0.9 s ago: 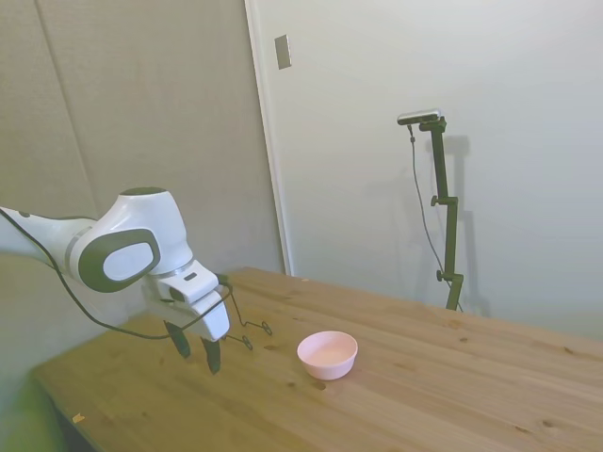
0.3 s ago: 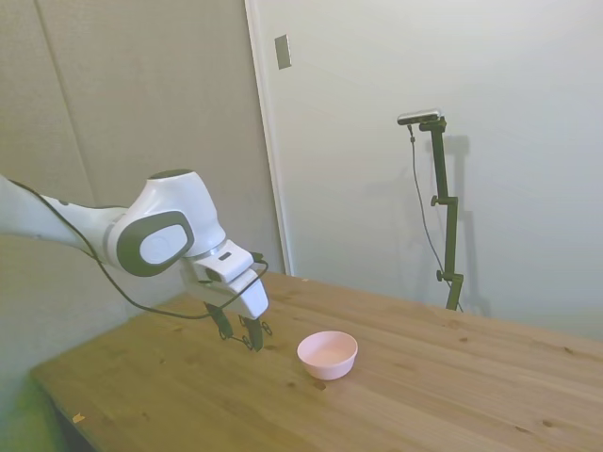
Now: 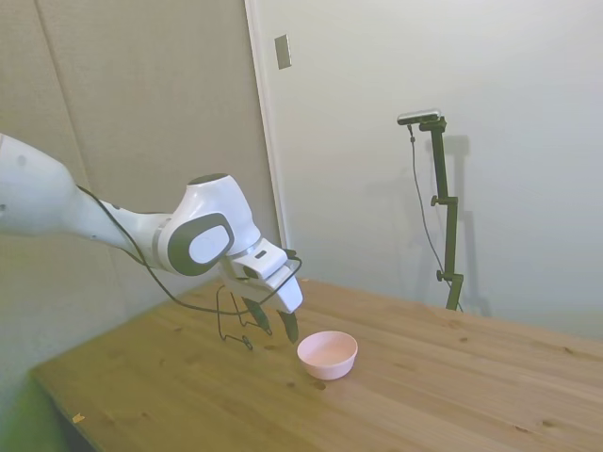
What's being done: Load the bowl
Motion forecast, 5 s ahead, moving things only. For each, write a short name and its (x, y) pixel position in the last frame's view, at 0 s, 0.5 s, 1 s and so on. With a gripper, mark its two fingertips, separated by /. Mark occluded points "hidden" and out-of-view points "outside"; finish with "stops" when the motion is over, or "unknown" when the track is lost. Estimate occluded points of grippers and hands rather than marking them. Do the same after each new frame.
pink bowl: (328, 355) (328, 355) (328, 355) (328, 355) (330, 357) (320, 348) (284, 321) (256, 302) (247, 303) (244, 305) (243, 307)
gripper: (291, 337)/(265, 326) (321, 341)/(298, 330) (328, 351)/(305, 339) (322, 354)/(306, 346) (318, 356)/(310, 351) (308, 341)/(308, 341) (271, 308)/(271, 308) (240, 285)/(240, 285) (229, 286)/(229, 286) stops

